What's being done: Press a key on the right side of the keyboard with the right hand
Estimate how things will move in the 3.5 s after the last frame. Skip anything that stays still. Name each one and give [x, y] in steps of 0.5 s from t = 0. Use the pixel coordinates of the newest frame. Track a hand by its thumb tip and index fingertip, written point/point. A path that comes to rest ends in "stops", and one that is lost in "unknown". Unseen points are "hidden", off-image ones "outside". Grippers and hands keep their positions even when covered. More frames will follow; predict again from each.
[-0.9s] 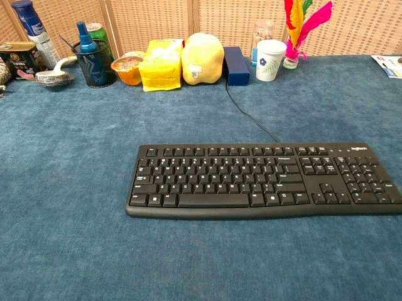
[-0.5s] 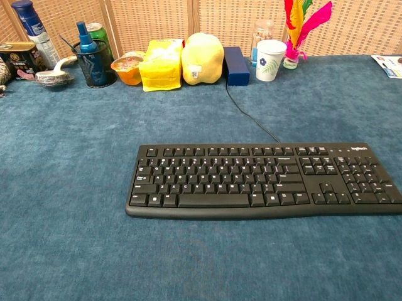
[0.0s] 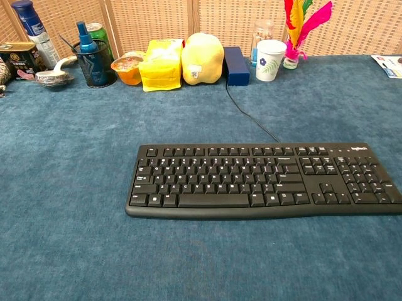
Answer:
right robot hand: outside [371, 112]/[338, 117] [370, 135]/[340, 139] [369, 153]/[341, 157] [368, 155]/[341, 159] [367, 156]/[342, 160] [378, 130]/[347, 135] outside

